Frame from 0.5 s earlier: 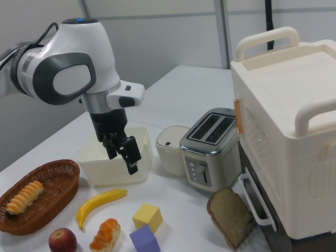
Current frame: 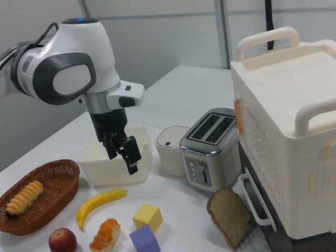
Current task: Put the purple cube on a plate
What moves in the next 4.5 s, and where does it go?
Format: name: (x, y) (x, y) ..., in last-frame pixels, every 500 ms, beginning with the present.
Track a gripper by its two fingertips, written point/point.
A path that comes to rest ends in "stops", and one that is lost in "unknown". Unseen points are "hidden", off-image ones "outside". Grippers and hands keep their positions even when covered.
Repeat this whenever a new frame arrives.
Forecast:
purple cube: (145, 241) (145, 241) (145, 241) (145, 241) (145, 241) (147, 243) (155, 246) hidden hidden hidden
gripper: (134, 172)/(115, 158) (134, 172)/(115, 158) (134, 172)/(115, 158) (133, 175)/(115, 161) (140, 202)/(124, 187) (144, 243)/(129, 227) outside/(141, 245) outside outside outside

